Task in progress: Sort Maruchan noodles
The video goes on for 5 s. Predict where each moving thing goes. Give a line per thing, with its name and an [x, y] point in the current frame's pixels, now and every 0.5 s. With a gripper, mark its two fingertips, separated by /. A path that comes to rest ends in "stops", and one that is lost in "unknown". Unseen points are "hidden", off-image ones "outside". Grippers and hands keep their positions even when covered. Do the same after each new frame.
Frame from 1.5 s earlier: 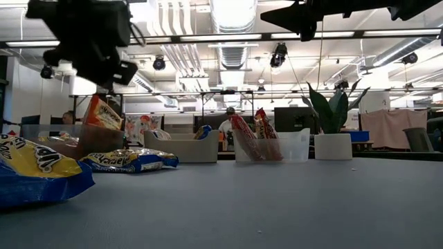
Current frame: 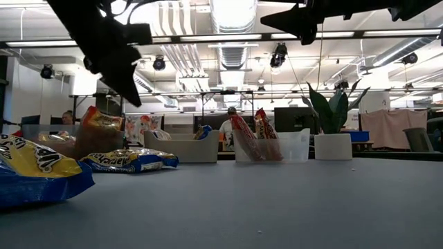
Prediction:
blue and yellow ramen packet: [129, 161] [141, 161] [153, 162] [163, 162] [163, 160] [164, 159] [164, 157] [164, 154] [163, 151] stops
robot's left gripper: [139, 105]/[139, 105] [143, 148]/[143, 148] [177, 112]/[177, 112] [141, 144]/[141, 144] [133, 159]/[133, 159] [125, 168]/[125, 168] [117, 176]/[117, 176] [120, 174]/[120, 174] [120, 175]/[120, 175] [123, 173]/[123, 173] [124, 172]/[124, 172]
robot's right gripper: outside/[260, 20] outside/[260, 21] [260, 26]/[265, 51] [253, 80]/[266, 105] [214, 108]/[231, 131] [193, 133]/[215, 156] [190, 136]/[211, 158] [186, 132]/[206, 153] [184, 128]/[202, 149] [178, 118]/[195, 139] [158, 130]/[171, 155]

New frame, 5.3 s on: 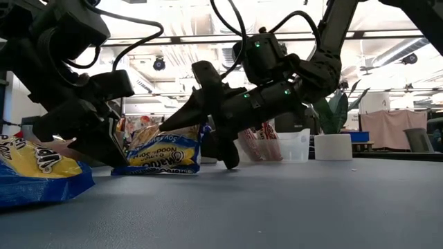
blue and yellow ramen packet: [163, 149] [161, 147] [161, 147] [157, 139] [173, 118] [199, 89] [193, 102] [193, 118] [193, 133] [189, 136] [188, 136]
robot's left gripper: [125, 172]/[125, 172] [127, 170]/[127, 170] [127, 168]/[127, 168] [135, 125]/[131, 125] [147, 50]/[146, 49] [142, 44]/[142, 44] [133, 38]/[133, 39] [129, 41]/[129, 42] stops
robot's right gripper: [160, 130]/[170, 151] [162, 134]/[169, 148] [163, 136]/[168, 146] [162, 128]/[168, 139] [175, 105]/[182, 113] [198, 82]/[207, 87] [190, 94]/[199, 97] [186, 116]/[194, 117] [186, 121]/[196, 121] [181, 119]/[195, 120] [181, 111]/[192, 111]

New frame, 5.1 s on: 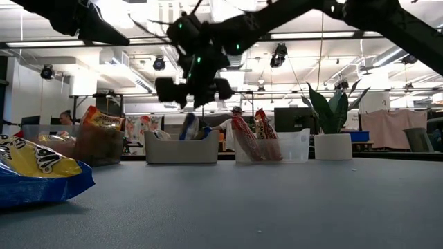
red ramen packet: hidden hidden hidden hidden hidden hidden hidden [313, 151] [306, 151] [301, 151] [298, 152]
robot's left gripper: [129, 42]/[129, 43] [130, 44]/[129, 44] [134, 44]/[134, 45] [136, 44]/[136, 45] [136, 44]/[136, 45] [137, 42]/[137, 43] [146, 34]/[146, 33] [168, 41]/[168, 40] [191, 49]/[193, 48] [210, 50]/[213, 49] [219, 51]/[221, 50]
robot's right gripper: [183, 107]/[193, 106] [190, 67]/[199, 70] [297, 71]/[300, 78] outside outside [333, 67]/[333, 67] [364, 76]/[364, 76] [365, 142]/[365, 142] [313, 112]/[313, 112] [296, 124]/[296, 124] [290, 156]/[290, 156]

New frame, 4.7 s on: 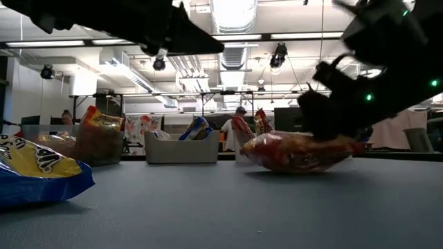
red ramen packet: [300, 151] [296, 152] [292, 153] [291, 153] [291, 154] [291, 154] [289, 154] [287, 154] [284, 152] [281, 152] [280, 151]
robot's left gripper: [218, 48]/[221, 47] [219, 57]/[221, 56] [241, 85]/[245, 85] [261, 127]/[266, 128] [240, 150]/[243, 152] [248, 116]/[251, 117] [256, 125]/[261, 126] [252, 138]/[257, 140] [248, 145]/[252, 147] [244, 150]/[248, 152] [244, 151]/[248, 153]
robot's right gripper: [294, 144]/[294, 144] [285, 144]/[285, 144] [278, 112]/[278, 112] [282, 139]/[282, 139] [284, 144]/[284, 144] [303, 111]/[303, 111] [326, 102]/[329, 108] [319, 104]/[327, 115] [315, 114]/[329, 134] [291, 128]/[306, 152] [272, 131]/[283, 158]

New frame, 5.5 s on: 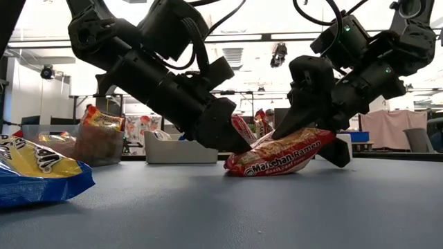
red ramen packet: [280, 152] [277, 152] [240, 108] [233, 64] [273, 73] [280, 79] [291, 110] [287, 126] [289, 133] stops
robot's left gripper: [244, 151]/[248, 153] [246, 130]/[250, 132] [214, 51]/[216, 51] [174, 21]/[175, 18] [171, 24]/[172, 21] [171, 26]/[172, 24] [170, 30]/[171, 28] [170, 31]/[171, 29] [170, 31]/[171, 29] [168, 38]/[169, 35] [147, 15]/[141, 2]
robot's right gripper: [273, 140]/[280, 157] [272, 141]/[277, 154] [242, 99]/[246, 112] [229, 55]/[234, 64] [271, 79]/[278, 77] [275, 71]/[282, 72] [287, 106]/[294, 106] [280, 124]/[287, 123] [273, 122]/[283, 120] [262, 91]/[272, 91] [247, 54]/[253, 61]

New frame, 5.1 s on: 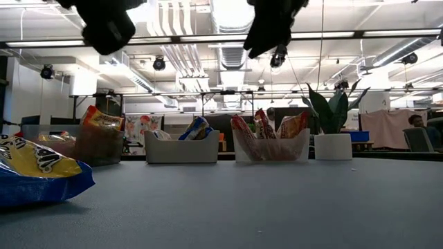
blue and yellow ramen packet: [33, 172] [33, 172] [33, 172] [40, 174] [46, 173] [66, 168] [89, 162] [89, 162] [89, 162] [92, 162] [100, 163]
robot's left gripper: [138, 4]/outside outside outside outside [95, 103]/[95, 103] outside [110, 115]/[110, 115] [66, 123]/[66, 123] [54, 145]/[54, 145] [37, 153]/[37, 153] [49, 163]/[49, 163]
robot's right gripper: [245, 50]/[250, 57] [245, 38]/[248, 47] [245, 39]/[248, 47] [248, 45]/[250, 53] [249, 46]/[252, 57] [259, 45]/[259, 59] [256, 36]/[256, 54] [223, 71]/[229, 86] [162, 89]/[167, 97] [145, 124]/[151, 130] [155, 114]/[171, 133]

